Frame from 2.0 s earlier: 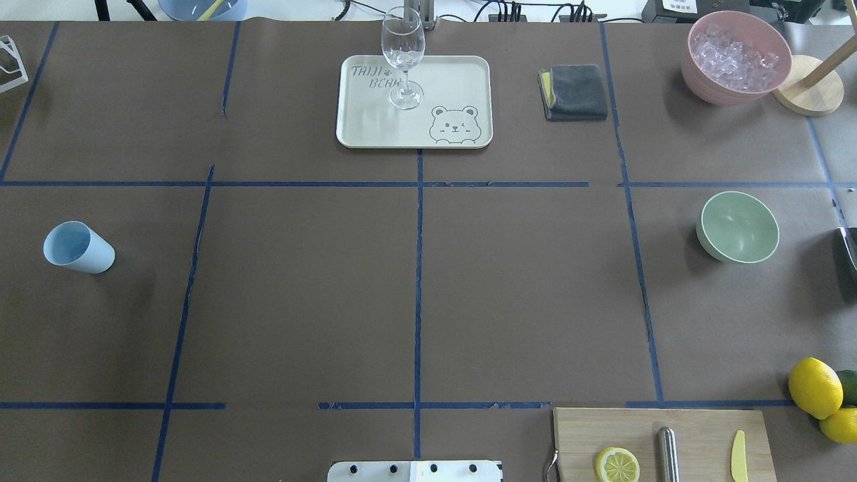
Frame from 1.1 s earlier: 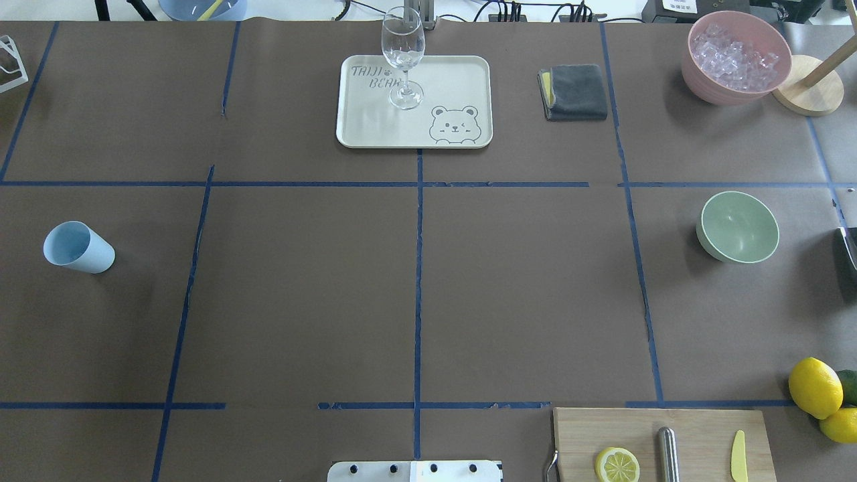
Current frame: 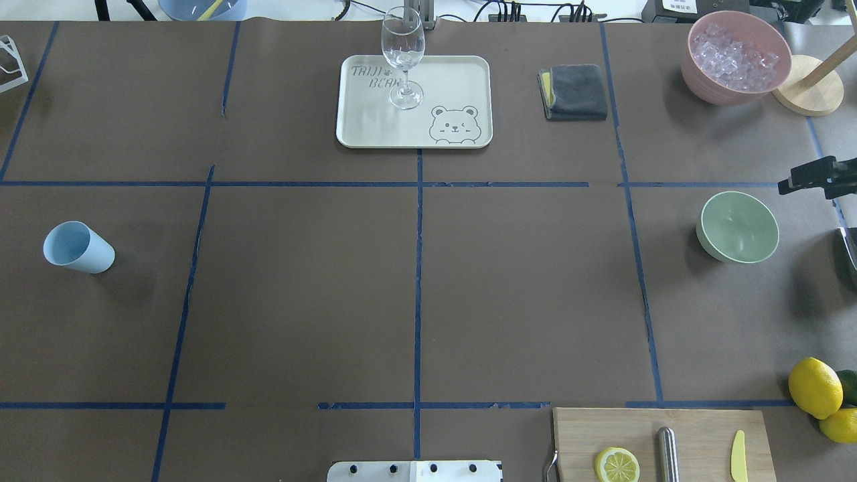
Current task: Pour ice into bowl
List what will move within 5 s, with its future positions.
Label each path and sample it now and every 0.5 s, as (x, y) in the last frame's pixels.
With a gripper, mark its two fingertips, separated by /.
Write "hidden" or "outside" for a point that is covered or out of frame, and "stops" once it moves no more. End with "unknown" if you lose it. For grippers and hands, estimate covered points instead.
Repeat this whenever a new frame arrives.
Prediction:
green bowl: (738, 228) (738, 228) (738, 228) (738, 228) (719, 225) (698, 219) (611, 220) (514, 222) (427, 228) (365, 244) (303, 260)
robot's left gripper: outside outside outside outside outside outside outside/(2, 225) outside/(17, 241) outside/(55, 263) (21, 258)/(78, 258) (48, 256)/(102, 256)
robot's right gripper: (782, 189)/(825, 193) (772, 231)/(815, 232) (770, 243)/(800, 245) (746, 241)/(776, 243) (740, 237)/(754, 239) (727, 229)/(728, 230) (653, 204)/(655, 205) (539, 223)/(541, 223) (441, 255)/(444, 256) (363, 262)/(365, 262) (330, 269)/(332, 269)

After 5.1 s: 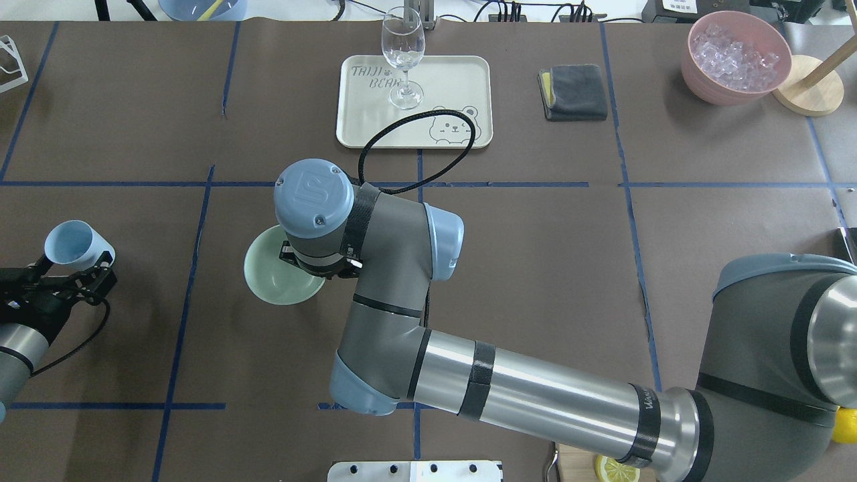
light blue cup: (79, 248) (80, 246) (83, 245) (86, 226) (89, 208) (93, 190) (110, 182) (134, 188) (206, 218) (219, 224) (216, 222)
clear ice cubes: hidden hidden hidden hidden hidden hidden hidden (139, 202) (206, 226) (217, 230) hidden
robot's left gripper: (52, 255)/(106, 256) (62, 256)/(115, 256) (71, 251)/(123, 251) (69, 243)/(115, 242) (81, 217)/(121, 218) (91, 187)/(134, 189) (104, 173)/(150, 184) (134, 184)/(180, 199) (183, 208)/(225, 226) (197, 205)/(233, 227) (198, 198)/(222, 221)
robot's right gripper: (326, 272)/(328, 272) (312, 270)/(328, 274) (289, 260)/(342, 272) (286, 259)/(339, 271) (299, 236)/(354, 251) (424, 208)/(479, 219) (514, 192)/(566, 199) (571, 206)/(619, 210) stops

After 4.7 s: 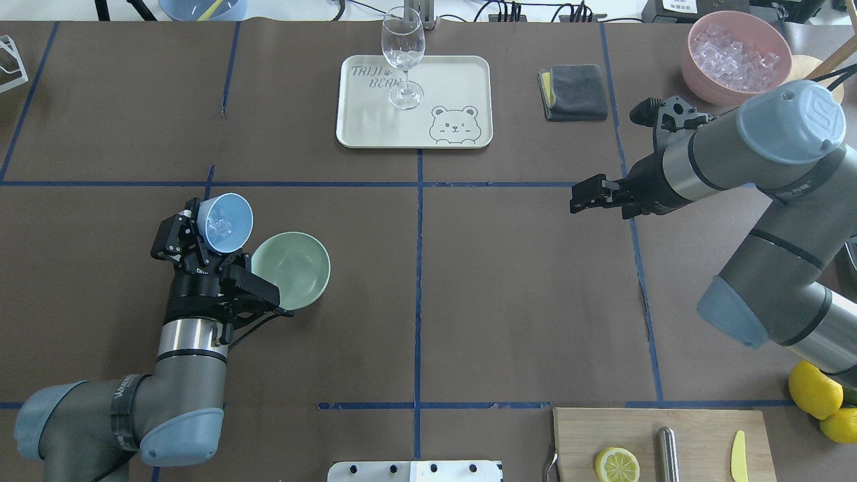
light blue cup: (221, 222) (213, 222) (210, 221) (206, 222) (205, 223) (207, 221) (216, 224) (204, 221) (166, 212) (127, 203) (86, 208)
clear ice cubes: (218, 228) hidden hidden (281, 272) (295, 277) stops
robot's left gripper: (196, 201)/(228, 223) (200, 197)/(218, 220) (205, 195)/(209, 218) (205, 200)/(203, 220) (205, 201)/(203, 221) (206, 196)/(205, 219) (216, 194)/(218, 225) (217, 189)/(223, 226) (194, 170)/(211, 211) (123, 177)/(150, 216) (73, 200)/(111, 229)
robot's right gripper: (572, 208)/(620, 213) (572, 206)/(620, 212) (572, 205)/(619, 212) (569, 205)/(617, 212) (566, 203)/(614, 211) (564, 201)/(611, 209) (561, 201)/(609, 209) (560, 201)/(607, 209) (556, 201)/(604, 209) (553, 203)/(601, 211) (541, 204)/(589, 214)

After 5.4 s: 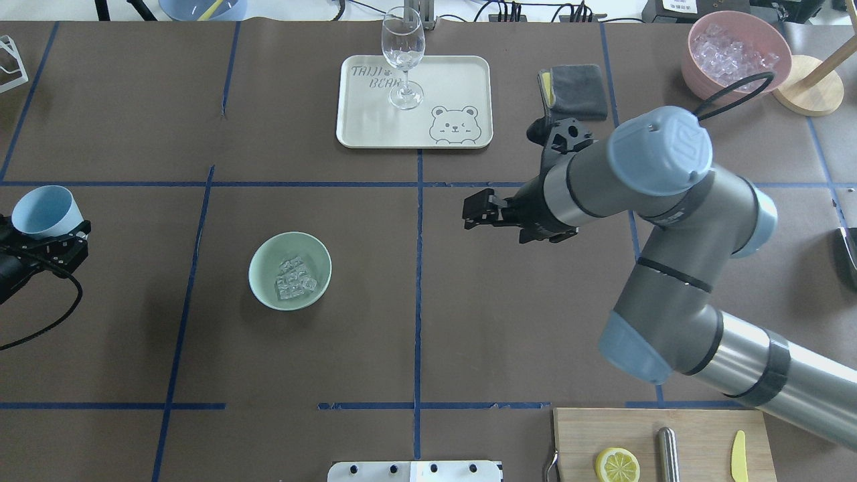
green bowl: (291, 270) (291, 270) (291, 270) (291, 270) (286, 272) (286, 248) (330, 216) (405, 185) (436, 176) (459, 173) (511, 194)
light blue cup: (50, 214) (40, 206) (38, 202) (46, 202) (50, 203) (52, 208) (59, 223) (70, 245) (71, 249) stops
clear ice cubes: (295, 277) (295, 277) (295, 277) (295, 277) (288, 282) (291, 260) (334, 229) (404, 200) (434, 191) (455, 189) (506, 209)
robot's left gripper: (45, 210)/(87, 224) (37, 206)/(79, 213) (34, 202)/(76, 205) (47, 204)/(86, 205) (47, 206)/(87, 206) (44, 206)/(83, 204) (62, 232)/(100, 230) (65, 244)/(103, 243) (33, 249)/(88, 251) (32, 240)/(87, 245) (17, 202)/(77, 213)
robot's right gripper: (469, 224)/(519, 236) (362, 243)/(414, 256) (311, 259)/(363, 270) (307, 276)/(350, 283) (325, 281)/(331, 282) (316, 260)/(318, 261) (399, 217)/(401, 218) (446, 200)/(449, 200) (472, 188)/(475, 189) (492, 187)/(494, 188) (549, 206)/(551, 206)

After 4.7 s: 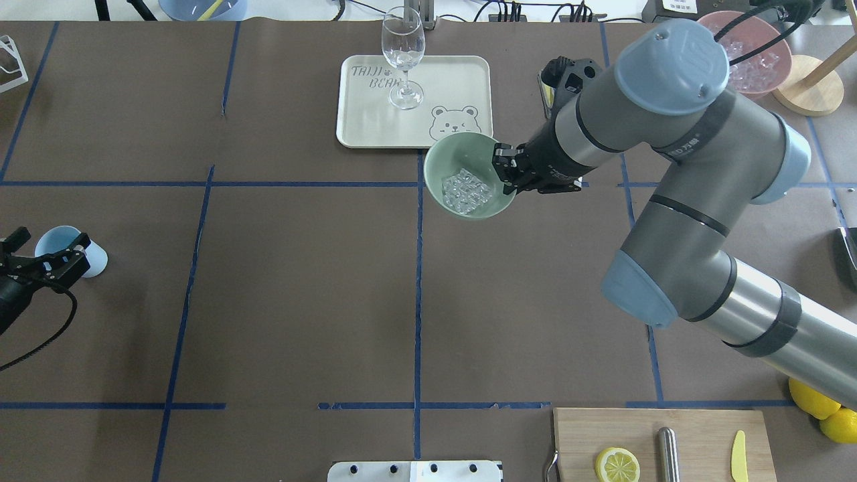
green bowl: (470, 175) (538, 206) (601, 222) (686, 230) (711, 240) (735, 250) (753, 257) stops
clear ice cubes: (466, 191) (532, 221) (591, 235) (674, 241) (698, 250) (721, 260) (738, 266) stops
robot's left gripper: (25, 225)/(83, 232) (25, 186)/(85, 200) (52, 137)/(112, 157) (19, 100)/(81, 127) outside/(59, 120) outside/(55, 126) outside/(10, 105) outside outside outside outside
robot's right gripper: (514, 192)/(516, 192) (573, 216)/(575, 216) (644, 236)/(646, 236) (718, 226)/(720, 226) (770, 244)/(772, 244) (772, 253)/(789, 252) (795, 236)/(844, 230) outside outside outside outside

